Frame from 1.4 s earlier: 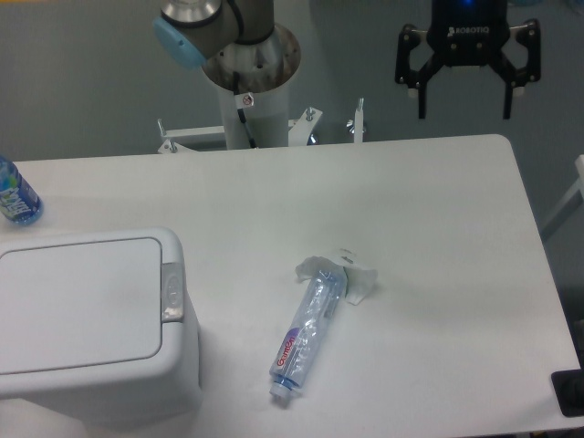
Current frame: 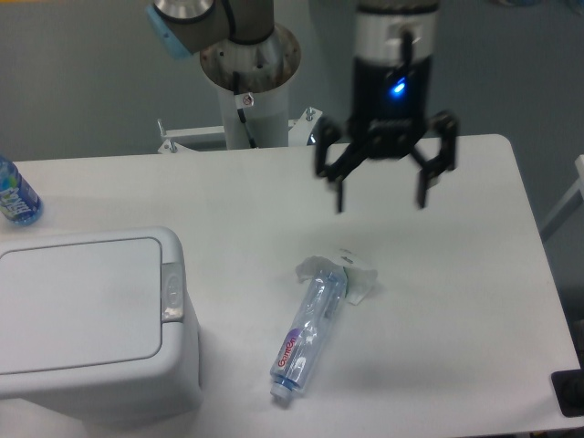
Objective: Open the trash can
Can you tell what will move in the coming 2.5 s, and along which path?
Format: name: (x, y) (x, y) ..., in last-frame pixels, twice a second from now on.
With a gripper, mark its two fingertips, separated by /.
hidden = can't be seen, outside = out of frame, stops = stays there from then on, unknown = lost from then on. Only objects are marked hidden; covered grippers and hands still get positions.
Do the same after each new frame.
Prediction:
gripper: (422, 203)/(347, 209) (294, 280)/(220, 282) (258, 298)/(184, 296) (245, 307)/(172, 304) (245, 308)/(173, 306) (248, 310)/(176, 308)

